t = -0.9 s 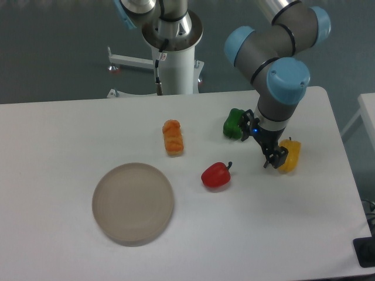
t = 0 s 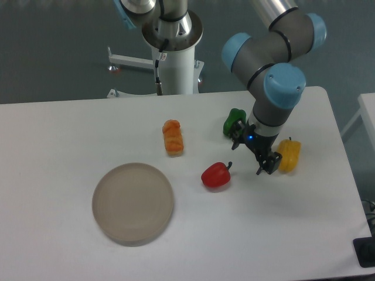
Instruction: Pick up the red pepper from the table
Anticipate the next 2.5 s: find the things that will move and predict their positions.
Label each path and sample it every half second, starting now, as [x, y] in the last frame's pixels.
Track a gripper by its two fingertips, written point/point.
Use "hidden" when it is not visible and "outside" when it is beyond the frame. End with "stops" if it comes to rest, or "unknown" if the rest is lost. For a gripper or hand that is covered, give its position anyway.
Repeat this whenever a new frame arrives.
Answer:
red pepper: [216, 176] [216, 176] [216, 176] [224, 173] [231, 170] [239, 167]
gripper: [260, 171]/[236, 149] [234, 185]/[213, 163] [227, 186]/[208, 163] [228, 180]/[216, 165] [239, 173]/[228, 163] [254, 170]/[242, 160]

